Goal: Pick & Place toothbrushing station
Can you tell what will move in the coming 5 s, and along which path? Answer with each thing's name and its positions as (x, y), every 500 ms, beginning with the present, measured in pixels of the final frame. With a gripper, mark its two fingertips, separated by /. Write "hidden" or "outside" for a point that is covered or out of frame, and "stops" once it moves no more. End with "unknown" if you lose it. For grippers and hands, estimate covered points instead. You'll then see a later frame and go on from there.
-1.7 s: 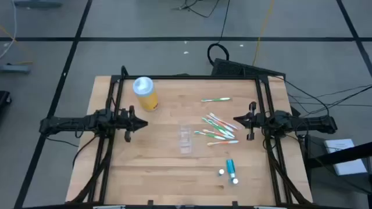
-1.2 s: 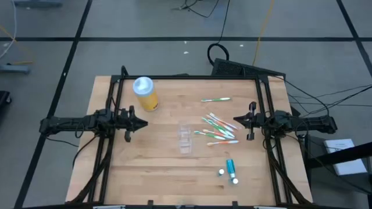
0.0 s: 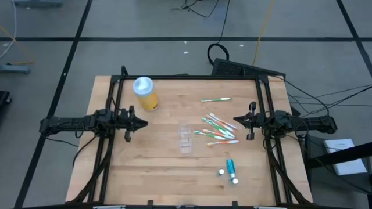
right gripper: (234, 118)/(234, 119) (234, 118)/(234, 119) (234, 118)/(234, 119) (234, 118)/(234, 119) (234, 118)/(234, 119) (234, 118)/(234, 119) (234, 118)/(234, 119) (236, 115)/(236, 117) (236, 110)/(235, 113) (234, 105)/(232, 108) (233, 99)/(230, 103)

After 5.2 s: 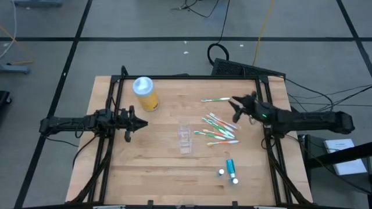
green and white toothbrush: (216, 99) (216, 99) (216, 99) (214, 102) (213, 105) (211, 108) (210, 109) (209, 109) (208, 111) (199, 111) (188, 116)
right gripper: (232, 97)/(228, 101) (225, 96)/(222, 101) (218, 95)/(216, 102) (216, 96)/(215, 102) (216, 97)/(214, 102) (215, 99)/(214, 102) (206, 105)/(204, 109) (199, 106)/(197, 110) (197, 107)/(196, 109) (190, 105)/(189, 108) (181, 109)/(181, 113)

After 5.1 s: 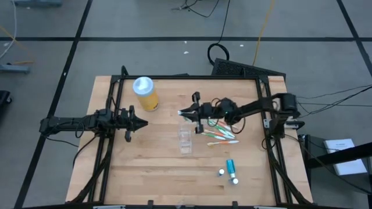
green and white toothbrush: (186, 118) (180, 119) stops
right gripper: (180, 111)/(179, 114) (173, 112)/(173, 116) (171, 112)/(171, 116) (171, 111)/(171, 116) (171, 110)/(171, 116) (184, 109)/(183, 116) (199, 108)/(198, 116) (208, 119)/(206, 126) (212, 123)/(211, 130) stops

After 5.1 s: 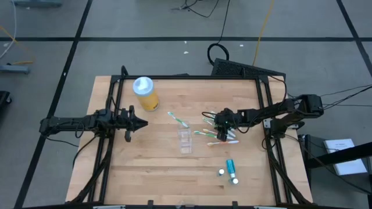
right gripper: (216, 122)/(214, 128) (216, 122)/(214, 127) (216, 122)/(214, 127) (218, 122)/(217, 128) (219, 123)/(219, 128) (221, 123)/(220, 129) (221, 123)/(220, 128) (219, 121)/(217, 126) (214, 120)/(212, 126) (211, 119)/(209, 125) (209, 120)/(207, 125)

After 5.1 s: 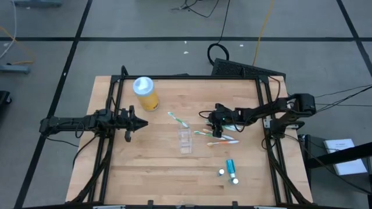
green and white toothbrush: (221, 126) (220, 128) (220, 128) (219, 127) (217, 124) (210, 122) (205, 121) (202, 121) (193, 121) (184, 118) (178, 119)
right gripper: (209, 121)/(206, 125) (207, 124)/(205, 128) (208, 124)/(206, 127) (208, 123)/(207, 126) (206, 119)/(205, 122) (199, 117)/(198, 121) (194, 117)/(193, 121) (190, 118)/(190, 122) (181, 118)/(181, 122) (172, 115)/(173, 119) (166, 116)/(166, 120)

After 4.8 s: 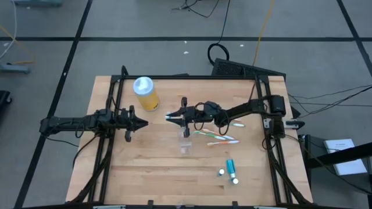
green and white toothbrush: (178, 118) (178, 120) (178, 121) (178, 122) (178, 124) stops
right gripper: (166, 115)/(166, 120) (166, 117)/(166, 121) (166, 118)/(167, 122) (167, 120)/(167, 124) (167, 121)/(167, 125) (168, 121)/(168, 125) (168, 121)/(168, 125) (168, 119)/(168, 124) (168, 116)/(168, 125) (178, 113)/(178, 122) (185, 111)/(185, 120)

